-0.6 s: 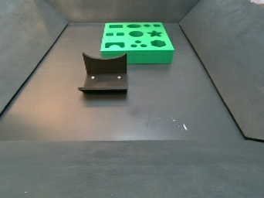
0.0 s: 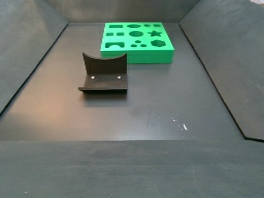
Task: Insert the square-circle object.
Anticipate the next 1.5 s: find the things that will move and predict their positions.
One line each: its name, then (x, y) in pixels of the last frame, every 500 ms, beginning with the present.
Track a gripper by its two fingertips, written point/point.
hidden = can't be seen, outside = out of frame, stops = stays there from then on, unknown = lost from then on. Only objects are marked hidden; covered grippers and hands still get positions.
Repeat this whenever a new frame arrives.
red square-circle peg: hidden (153, 4) (153, 9) (152, 13)
robot gripper: outside (144, 0)/(163, 0) (144, 7)/(164, 7) (143, 13)/(162, 12)

